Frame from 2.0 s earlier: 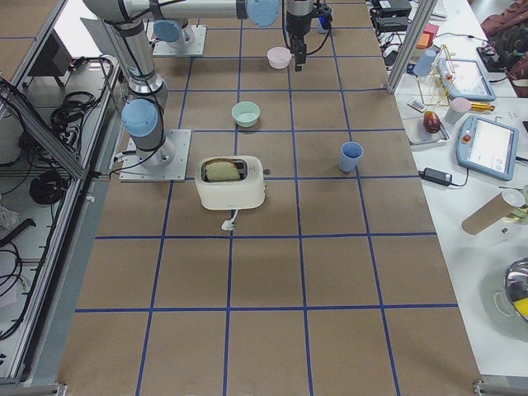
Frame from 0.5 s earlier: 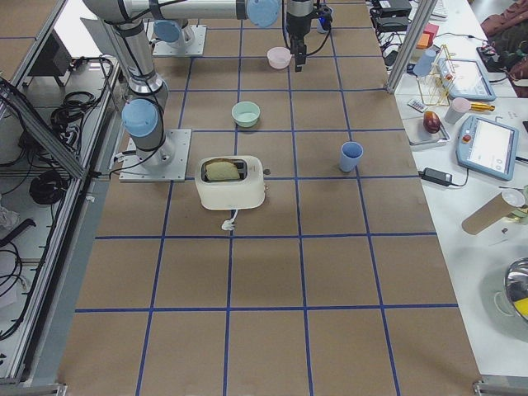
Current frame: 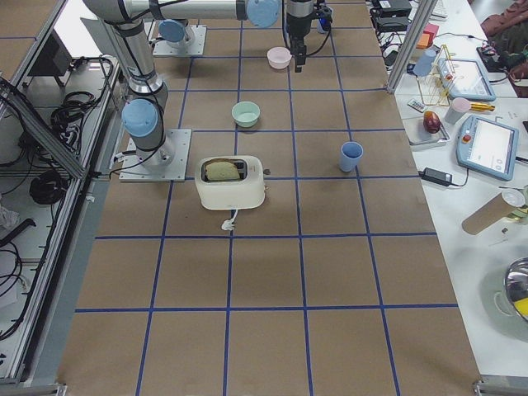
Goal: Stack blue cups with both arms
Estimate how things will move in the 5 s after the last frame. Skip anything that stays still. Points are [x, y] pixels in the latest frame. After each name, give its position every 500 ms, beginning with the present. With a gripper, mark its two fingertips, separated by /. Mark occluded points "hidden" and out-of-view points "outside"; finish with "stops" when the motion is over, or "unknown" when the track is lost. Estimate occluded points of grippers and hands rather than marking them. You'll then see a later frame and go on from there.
blue cup: [323, 23] [323, 23] [323, 23] [325, 20] [328, 15] [321, 29] [311, 53] [300, 76] [298, 78] stops
robot's left gripper: outside/[321, 1] [330, 3]/[330, 14] [326, 9]/[326, 19] [325, 15]/[325, 19] [327, 12]/[327, 13] [333, 29]/[333, 29] [322, 62]/[322, 62] [301, 74]/[301, 75] [296, 75]/[296, 76] [300, 68]/[300, 73] [304, 26]/[305, 37]
robot's right gripper: [294, 55]/[298, 72] [294, 55]/[298, 72] [294, 55]/[298, 72] [294, 56]/[298, 72] [294, 56]/[299, 73] [300, 69]/[303, 87] [321, 101]/[325, 120] [354, 130]/[359, 150] [361, 146]/[366, 165] [355, 151]/[360, 170] [352, 156]/[355, 170]

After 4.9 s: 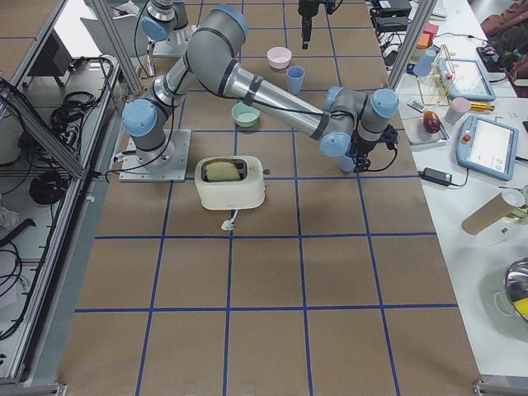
blue cup: [351, 157] [350, 156] [343, 129] [332, 88] [316, 71] [302, 57] [301, 60] [300, 61] [299, 63] [299, 65] [298, 67]
robot's left gripper: [305, 38]/[305, 49] outside/[283, 9] outside/[273, 2] outside outside stops
robot's right gripper: [352, 154]/[356, 171] [352, 160]/[353, 164] [352, 147]/[352, 148] [334, 88]/[334, 89] [311, 55]/[311, 56] [302, 58]/[302, 58] [302, 60]/[302, 61] [301, 60]/[301, 61] [301, 61]/[301, 62] stops

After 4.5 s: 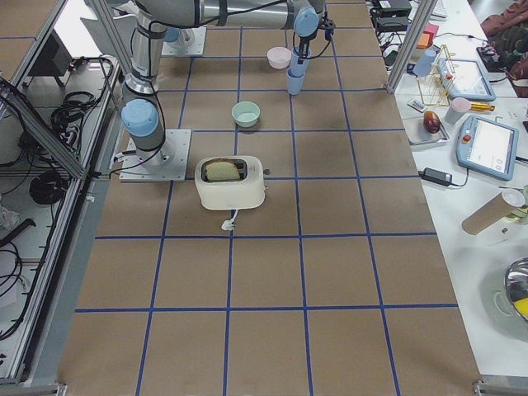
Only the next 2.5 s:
robot's right gripper: [300, 62]/[300, 63] [300, 60]/[300, 65] [310, 62]/[310, 72] [308, 65]/[313, 77] [292, 55]/[299, 70] [295, 53]/[302, 69]

